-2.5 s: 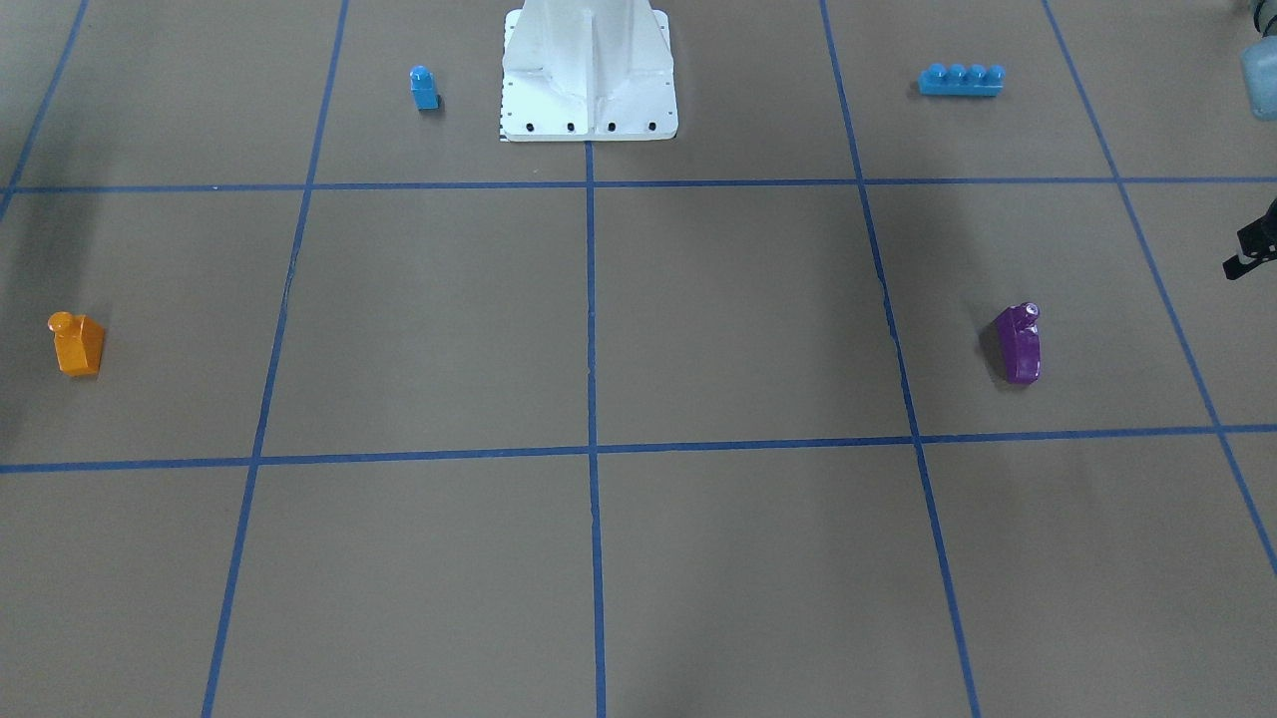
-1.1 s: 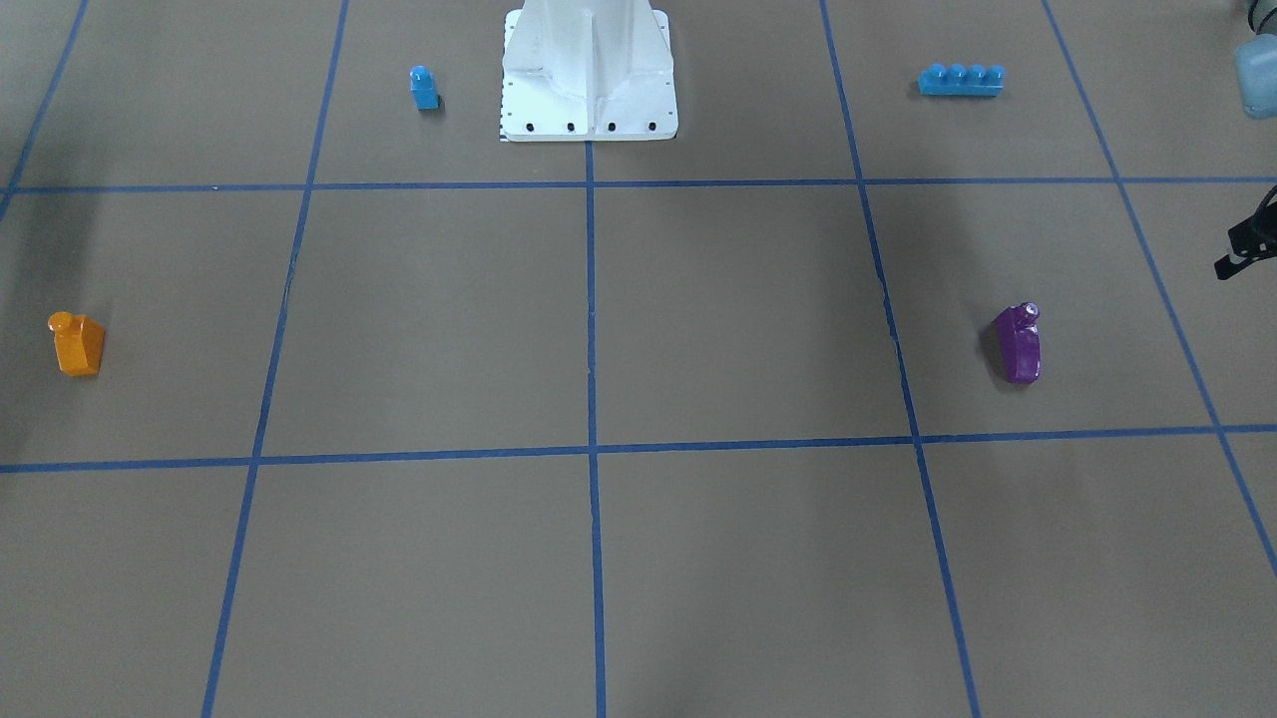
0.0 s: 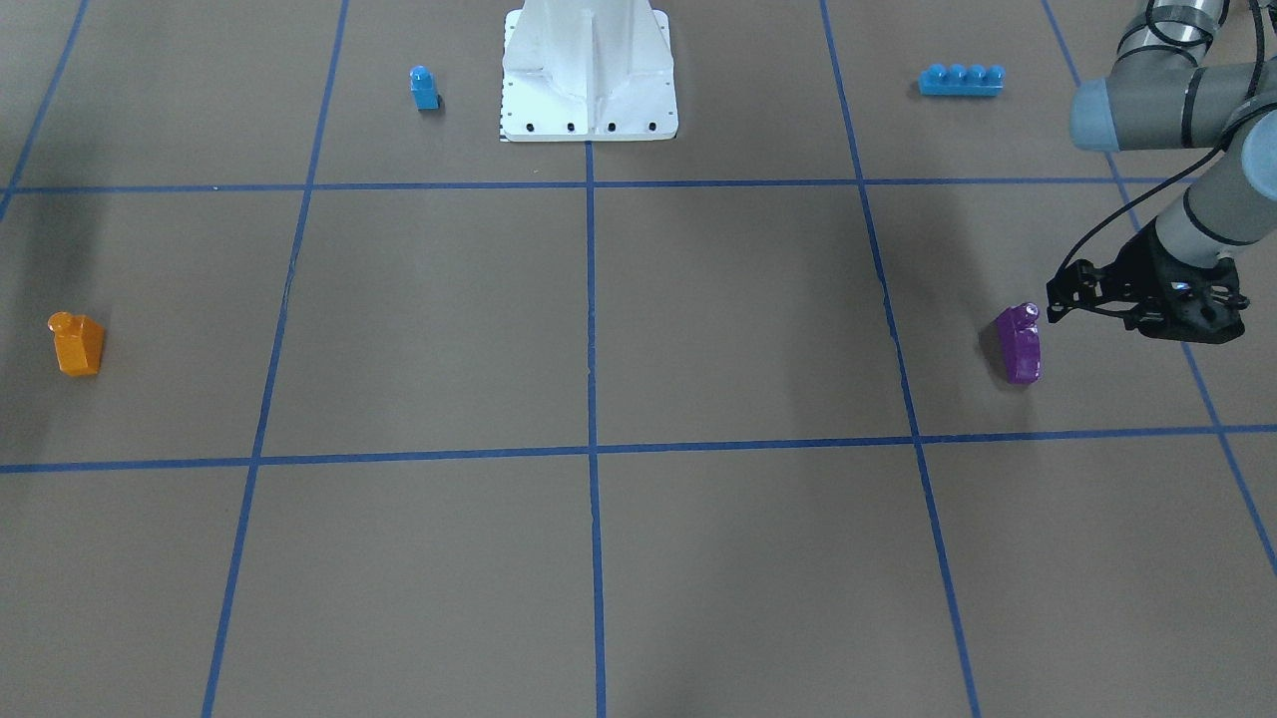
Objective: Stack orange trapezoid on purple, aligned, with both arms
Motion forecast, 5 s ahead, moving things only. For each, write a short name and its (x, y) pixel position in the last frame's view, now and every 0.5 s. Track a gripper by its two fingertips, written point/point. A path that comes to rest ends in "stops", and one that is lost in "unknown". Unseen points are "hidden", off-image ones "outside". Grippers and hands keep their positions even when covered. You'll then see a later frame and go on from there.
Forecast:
purple trapezoid block: (1020, 343) (1020, 343) (1006, 345) (968, 350) (929, 354) (768, 345) (641, 342) (597, 345) stops
robot's left gripper: (1123, 325)/(1051, 318) (1082, 325)/(1014, 321) (1056, 328)/(990, 324) (1036, 330)/(994, 327) (949, 331)/(925, 329) (770, 318)/(746, 316) (628, 319)/(603, 319) (606, 323)/(581, 323) (605, 323)/(581, 323) stops

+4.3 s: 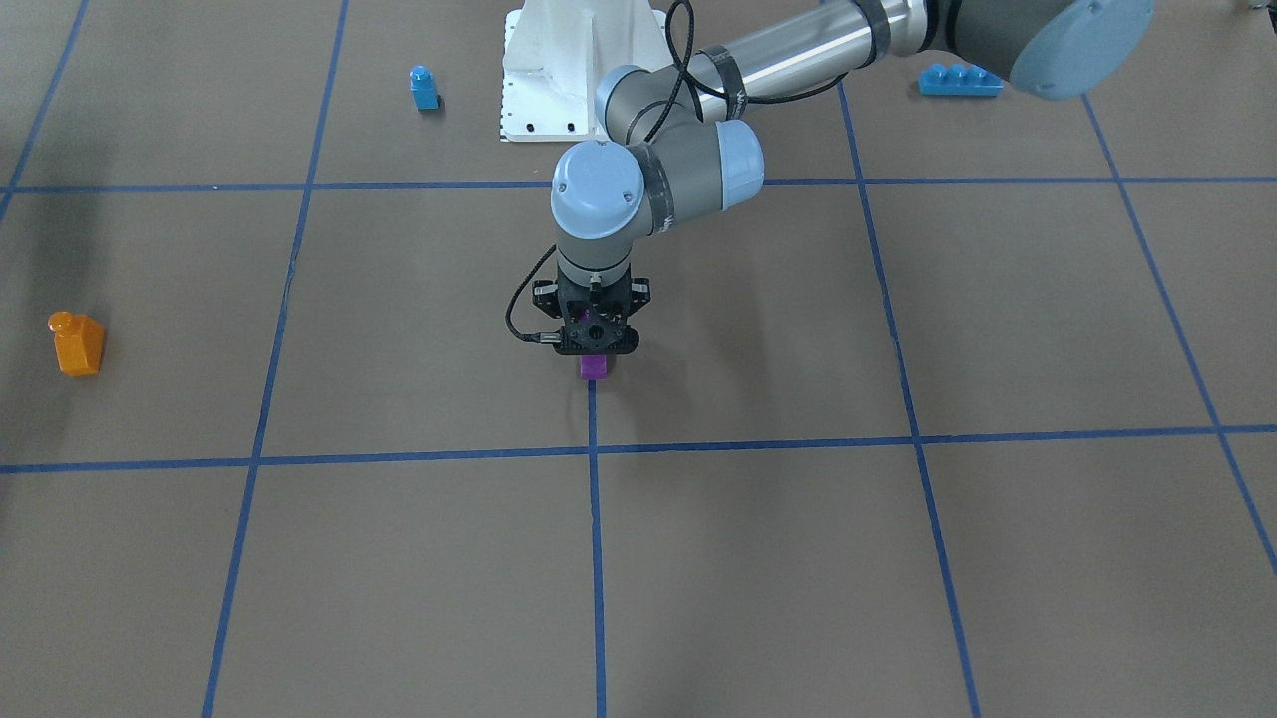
orange trapezoid block: (76, 343) (76, 343) (76, 343) (76, 343) (76, 343) (81, 344) (99, 347) (117, 351) (178, 346) (353, 321) (529, 296)
robot's left gripper: (603, 320)/(579, 320) (602, 317)/(577, 317) (609, 315)/(567, 315) (620, 318)/(550, 316) (622, 321)/(551, 320) (622, 320)/(551, 319) (622, 318)/(551, 317) (622, 317)/(550, 316) (681, 313)/(608, 311) (829, 317)/(758, 308) (901, 322)/(830, 314)
robot's right gripper: outside outside outside (22, 319)/outside (62, 339)/outside (92, 344)/(14, 352) (102, 344)/(34, 352) (94, 347)/(65, 351) (190, 361)/(161, 366) (408, 344)/(381, 349) (564, 304)/(536, 307)

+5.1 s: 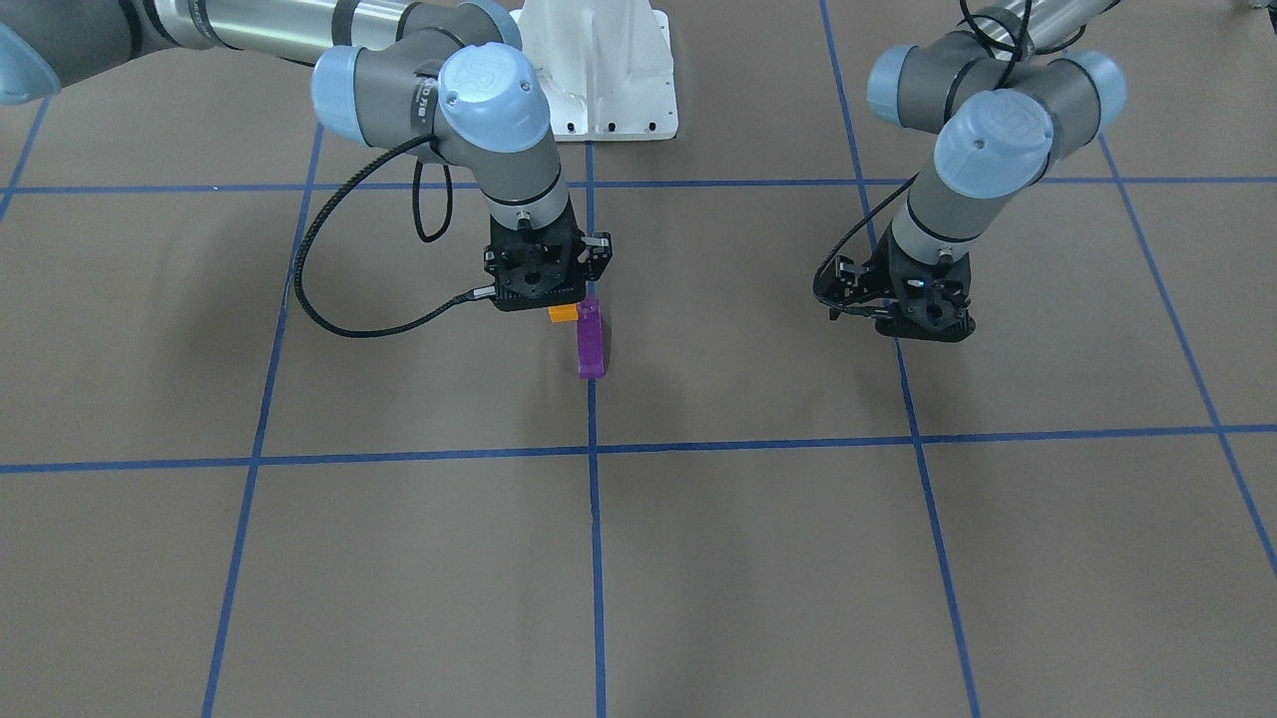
robot's left gripper: (907, 321)/(836, 313) (915, 317)/(844, 310) (914, 316)/(843, 308) (911, 315)/(840, 308) (911, 315)/(839, 307) (910, 314)/(839, 306) (909, 314)/(838, 306) (908, 313)/(837, 305) (907, 312)/(836, 304) (915, 306)/(843, 296) (1073, 320)/(995, 305)
robot's right gripper: (576, 299)/(549, 302) (592, 297)/(566, 300) (603, 305)/(577, 308) (600, 307)/(574, 309) (597, 309)/(571, 312) (595, 310)/(569, 314) (595, 308)/(569, 312) (593, 311)/(567, 314) (598, 310)/(561, 315) (610, 301)/(538, 313) (421, 314)/(341, 319)

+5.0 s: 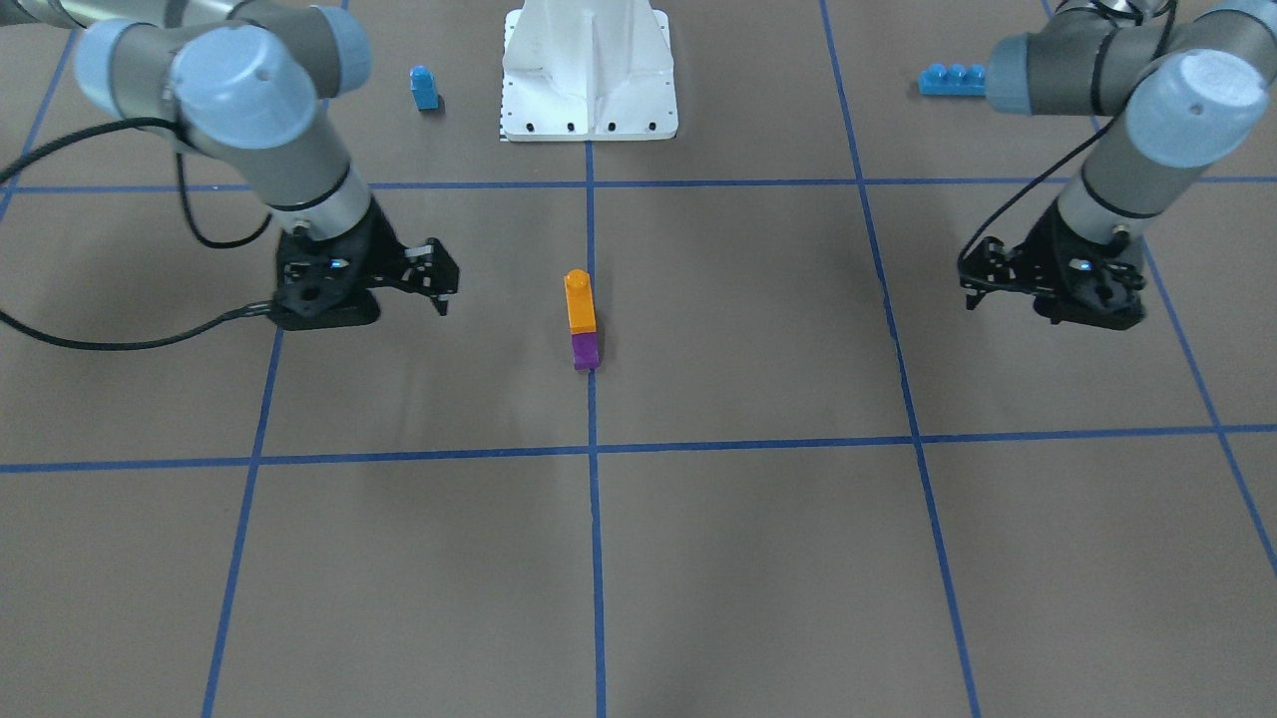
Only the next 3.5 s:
robot's left gripper: (1058, 319)/(981, 304) (1274, 335)/(1191, 315) outside stops
robot's right gripper: (439, 313)/(361, 319) (157, 327)/(68, 332) outside outside stops

